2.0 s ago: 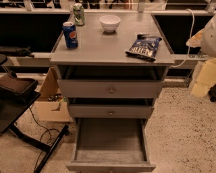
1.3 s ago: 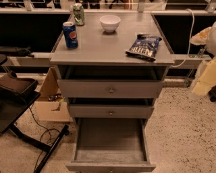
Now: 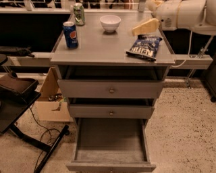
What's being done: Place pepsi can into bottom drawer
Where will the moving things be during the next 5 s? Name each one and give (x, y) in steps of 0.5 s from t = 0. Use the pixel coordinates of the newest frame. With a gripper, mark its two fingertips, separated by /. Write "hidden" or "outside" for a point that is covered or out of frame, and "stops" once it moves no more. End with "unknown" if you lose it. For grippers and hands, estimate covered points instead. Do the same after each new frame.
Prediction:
robot gripper with yellow fingers: (130, 33)/(146, 3) (121, 30)/(138, 5) (106, 33)/(125, 10) (89, 38)/(109, 18) (73, 43)/(92, 25) (64, 40)/(82, 24) (56, 36)/(71, 23) (55, 34)/(64, 26) (56, 34)/(63, 27) (57, 35)/(64, 26) (60, 36)/(69, 24)

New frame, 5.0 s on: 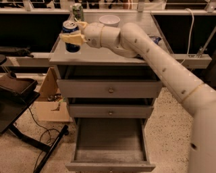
blue pepsi can: (71, 36) (81, 53) (89, 81) (93, 95) (96, 108) (97, 111) (98, 114) (103, 121) (105, 125) (106, 128) (104, 131)
robot gripper with yellow fingers: (60, 36)/(69, 24) (70, 55)/(80, 40) (79, 83)/(89, 69) (82, 96)/(93, 84) (85, 109)/(96, 99) (87, 113)/(97, 102) (89, 116)/(98, 105) (94, 123)/(102, 112) (98, 128)/(105, 116) (99, 131)/(106, 119) (97, 134)/(103, 123)

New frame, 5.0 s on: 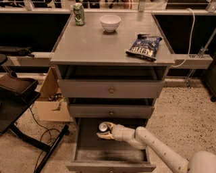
blue pepsi can: (104, 131) (104, 137) (107, 140) (108, 140) stops
robot gripper with yellow fingers: (97, 134)/(103, 123) (98, 141)/(103, 129) (102, 144)/(106, 132) (102, 144)/(107, 132) (103, 144)/(108, 132) (103, 144)/(108, 130) (105, 151)/(110, 126) (108, 151)/(112, 126) (116, 151)/(120, 123) (125, 153)/(125, 123) (133, 162)/(128, 128)

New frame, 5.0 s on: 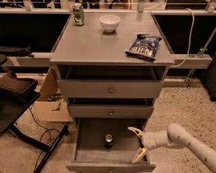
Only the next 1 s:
robot gripper with yellow fingers: (133, 162)/(128, 128) (135, 161)/(128, 125) (136, 158)/(129, 122)

